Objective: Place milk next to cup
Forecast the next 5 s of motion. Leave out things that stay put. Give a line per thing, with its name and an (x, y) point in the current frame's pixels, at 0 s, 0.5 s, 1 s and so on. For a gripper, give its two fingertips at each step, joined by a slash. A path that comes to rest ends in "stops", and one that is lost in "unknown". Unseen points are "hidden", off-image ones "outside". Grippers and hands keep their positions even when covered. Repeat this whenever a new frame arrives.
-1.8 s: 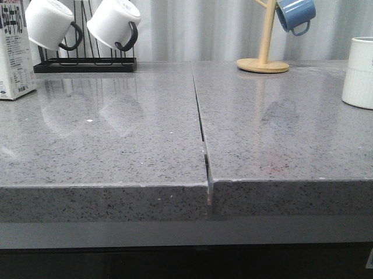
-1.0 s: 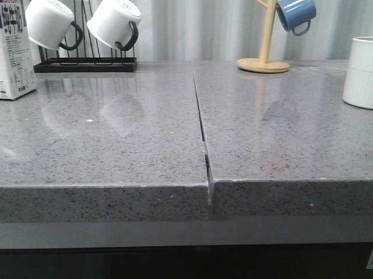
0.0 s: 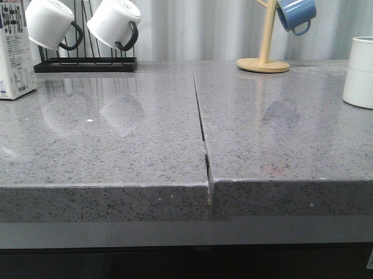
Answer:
white HOME mug: (371, 73) (371, 73) (371, 73) (372, 73) (367, 68) (288, 48) (221, 59) (206, 75) stops
robot's right gripper: outside outside outside outside outside (316, 43)/(318, 43) (239, 58)/(241, 58) (230, 65)/(245, 66) (252, 64)/(273, 67) (329, 34)/(329, 34) outside

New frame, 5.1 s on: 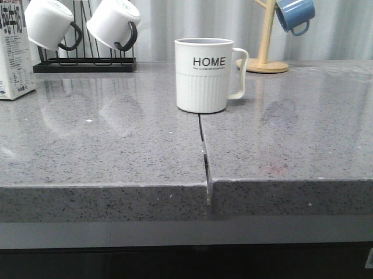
blue and white milk carton: (6, 45) (6, 45) (6, 45) (6, 45) (6, 45) (6, 45) (6, 45) (5, 41) (13, 31) (50, 31) (94, 33)
robot's left gripper: outside outside outside outside outside outside outside outside/(9, 14) outside outside outside

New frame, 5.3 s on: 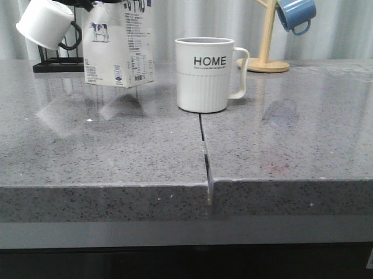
blue and white milk carton: (118, 31) (139, 44) (135, 46) (134, 48) (136, 48) stops
robot's left gripper: outside (133, 5)/(158, 2) (127, 21)/(167, 18) outside outside outside stops

